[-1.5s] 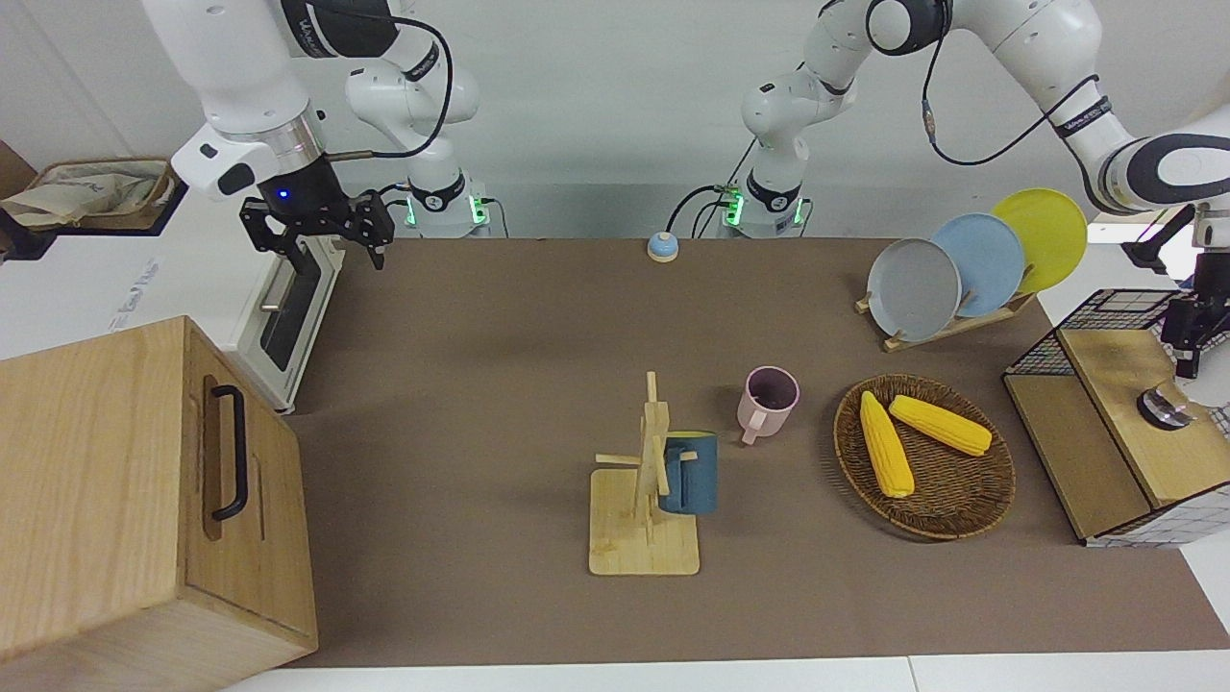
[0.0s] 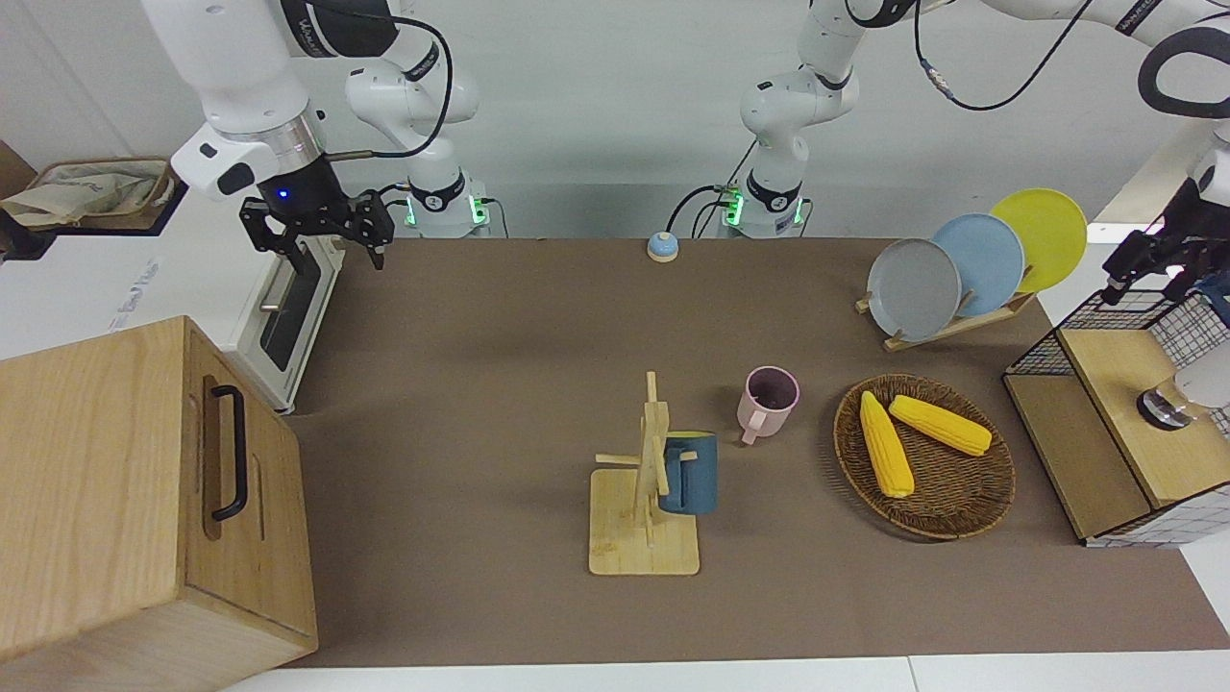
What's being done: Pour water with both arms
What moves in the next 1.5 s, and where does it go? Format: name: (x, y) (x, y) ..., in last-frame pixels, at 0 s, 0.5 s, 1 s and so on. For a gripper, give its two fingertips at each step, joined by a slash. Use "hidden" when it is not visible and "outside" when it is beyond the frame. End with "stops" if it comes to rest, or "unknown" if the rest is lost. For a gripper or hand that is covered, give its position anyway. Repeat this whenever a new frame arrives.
right gripper: (1109, 302)/(1172, 300) (1029, 287)/(1089, 285) (956, 287)/(1020, 288) (922, 279)/(992, 283)

